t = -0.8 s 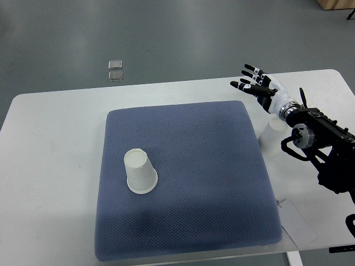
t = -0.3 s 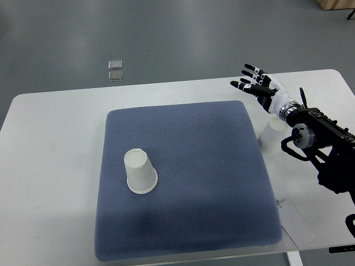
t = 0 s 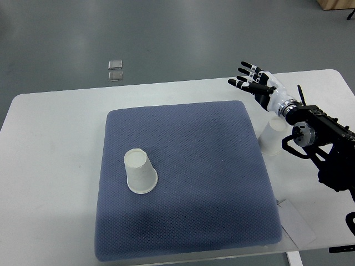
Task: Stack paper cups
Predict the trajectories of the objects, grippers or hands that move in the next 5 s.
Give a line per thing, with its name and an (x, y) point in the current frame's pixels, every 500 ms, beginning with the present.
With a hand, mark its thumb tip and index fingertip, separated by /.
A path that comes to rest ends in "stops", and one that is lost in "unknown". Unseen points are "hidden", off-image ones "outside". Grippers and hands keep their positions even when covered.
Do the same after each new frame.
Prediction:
white paper cup: (273, 137) (273, 137) (273, 137) (273, 137) (273, 137) (273, 137) (272, 133) (270, 123) (239, 83) (173, 98) (136, 129)
white and black robot hand: (229, 81)/(242, 63) (230, 81)/(243, 63) (234, 82)/(244, 60) (251, 101)/(247, 70) (275, 134)/(253, 102) (280, 140)/(257, 111) (282, 137)/(260, 113) (279, 125)/(262, 108) (249, 84)/(230, 68) (185, 95)/(157, 84) (146, 124)/(116, 117)

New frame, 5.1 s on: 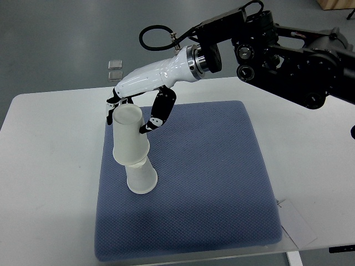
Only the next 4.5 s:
white paper cup: (130, 135) (128, 147) (132, 149) (135, 149) (138, 160) (140, 168) stops
white and black robot hand: (140, 130)/(109, 123) (136, 143)/(107, 136) (140, 145)/(111, 138) (143, 146)/(115, 138) (155, 139)/(117, 123) (181, 105)/(152, 73) (215, 77)/(211, 46) (239, 75)/(253, 55) (239, 86)/(257, 73) (235, 86)/(254, 73)

